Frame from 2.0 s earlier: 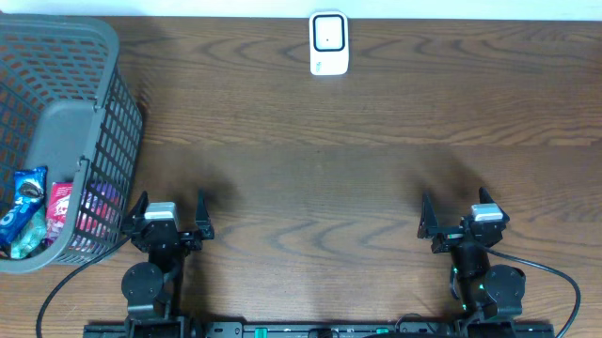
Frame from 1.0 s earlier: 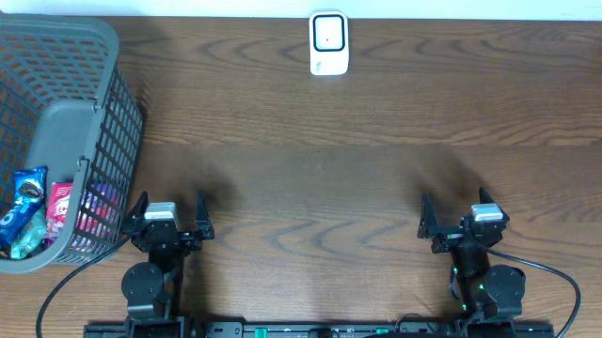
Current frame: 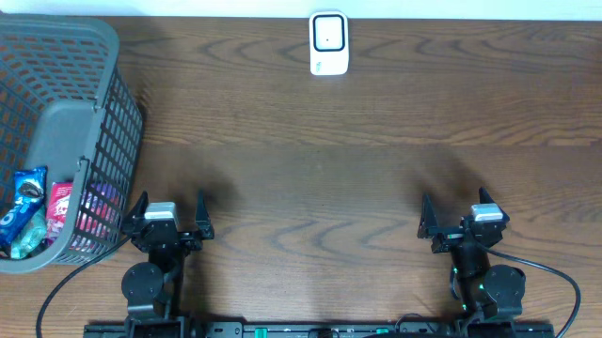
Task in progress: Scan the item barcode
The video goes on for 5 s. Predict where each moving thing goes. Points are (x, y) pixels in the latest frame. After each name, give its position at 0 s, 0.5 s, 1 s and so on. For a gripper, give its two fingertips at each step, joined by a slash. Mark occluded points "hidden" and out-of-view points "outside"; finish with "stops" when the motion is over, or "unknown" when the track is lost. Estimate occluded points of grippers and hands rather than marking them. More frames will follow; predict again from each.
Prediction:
pink and purple packet: (83, 210) (83, 210) (83, 210) (83, 210) hidden (83, 210) (83, 210) (83, 210) (84, 211) (61, 175) (28, 126)
robot's left gripper: (148, 193)/(200, 192) (162, 191)/(209, 192) (162, 173)/(207, 189) (126, 135)/(185, 153) (74, 50)/(143, 41) outside/(10, 74) outside/(29, 146) (41, 215)/(79, 179) (60, 239)/(86, 204) (77, 226)/(78, 224) (7, 140)/(8, 137)

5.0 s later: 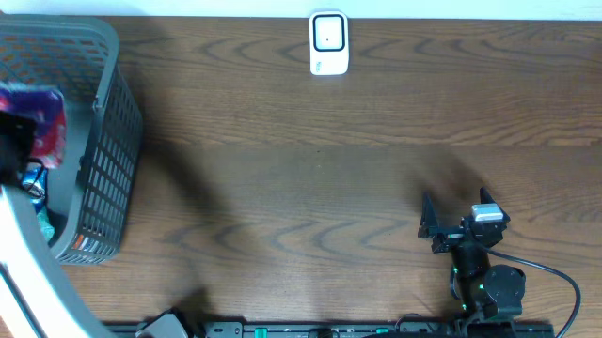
pink and purple packet: (28, 126) (189, 58) (310, 111) (317, 147) stops
teal packet: (34, 233) hidden (34, 233) (34, 233) (34, 233) hidden hidden (34, 233) hidden hidden (15, 86)
robot's left gripper: (7, 140)/(8, 137) (187, 73)/(190, 72) (295, 109)/(298, 110) (283, 145)/(319, 147) (206, 65)/(259, 57) outside/(12, 118) (17, 215)/(52, 177) (24, 253)/(60, 222) (37, 243)/(44, 236) (54, 222)/(56, 220) (30, 102)/(31, 99)

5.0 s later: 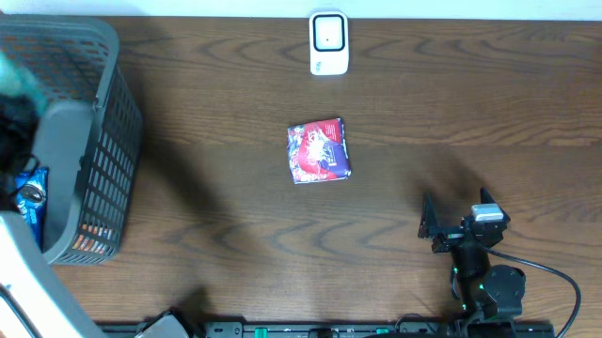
pink and purple packet: (318, 150) (318, 150) (318, 150) (323, 149) (343, 146) stops
teal packet: (15, 86) (162, 96) (268, 125) (281, 166) (295, 150) (286, 142) (277, 134) stops
robot's left gripper: (30, 102)/(31, 99) (206, 92)/(208, 92) (263, 151)/(265, 151) (276, 182)/(278, 181) (302, 157)/(304, 156) (263, 148)/(282, 141) (246, 91)/(277, 81) outside/(18, 105) (45, 205)/(67, 177) (75, 230)/(92, 204) (85, 234)/(97, 216)

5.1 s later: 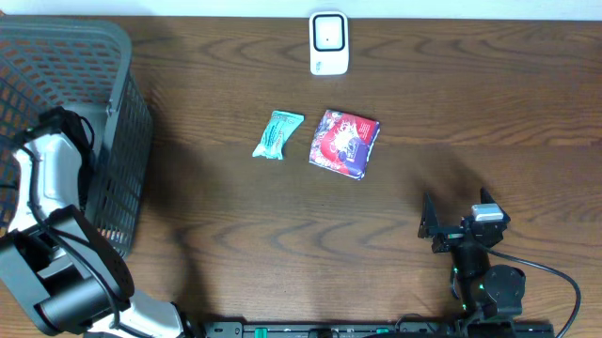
pink and purple packet: (344, 144) (344, 144) (344, 144) (344, 144) (344, 144) (344, 144) (344, 144) (345, 144) (346, 144) (372, 133) (370, 133)
small orange pack: (102, 242) (102, 242) (102, 242) hidden hidden hidden (224, 96) (254, 125) (305, 173) (328, 163) (331, 166)
robot's left gripper: (81, 231)/(93, 213) (45, 205)/(55, 181) (81, 233)/(91, 212) (94, 239)/(104, 219) (97, 235)/(98, 233) (34, 161)/(35, 159) (137, 82)/(138, 81) (289, 135)/(291, 135) (309, 164)/(310, 164) (332, 153)/(333, 152) (296, 126)/(328, 120)

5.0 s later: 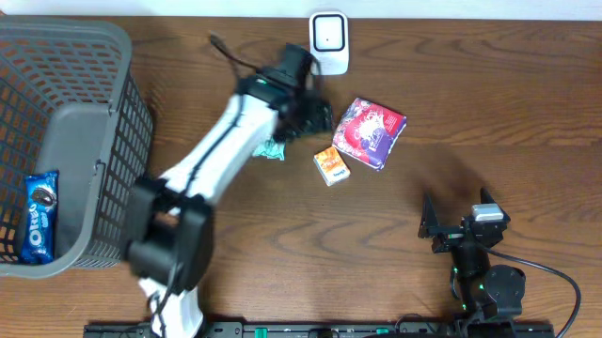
blue Oreo pack: (39, 217) (39, 217) (39, 217) (39, 217) (38, 216) (48, 204) (93, 136) (150, 42) (300, 81) (311, 124) (318, 126)
robot's left gripper: (296, 126)/(328, 120) (77, 74)/(114, 48) (16, 163)/(52, 135) (30, 205)/(65, 186) (31, 218)/(62, 196) (55, 202)/(56, 201) (11, 110)/(12, 109) (166, 36)/(167, 35) (303, 87)/(305, 87) (306, 116)/(328, 115) (282, 100)/(318, 96)

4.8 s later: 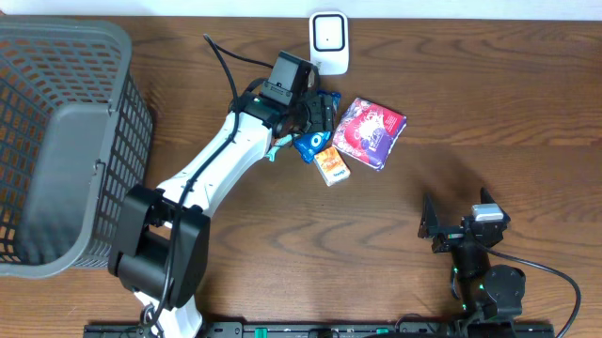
robot's left gripper: (300, 117)/(333, 114) (208, 109)/(255, 97) (190, 147)/(239, 133) stops
robot's right gripper: (427, 194)/(478, 189) (427, 194)/(478, 189) (427, 194)/(478, 189) (401, 205)/(444, 184) (398, 207)/(435, 181) (382, 141)/(416, 131) (372, 143)/(400, 152) (379, 133)/(411, 148) (378, 131)/(411, 146) (380, 136)/(407, 151) (379, 131)/(401, 145)

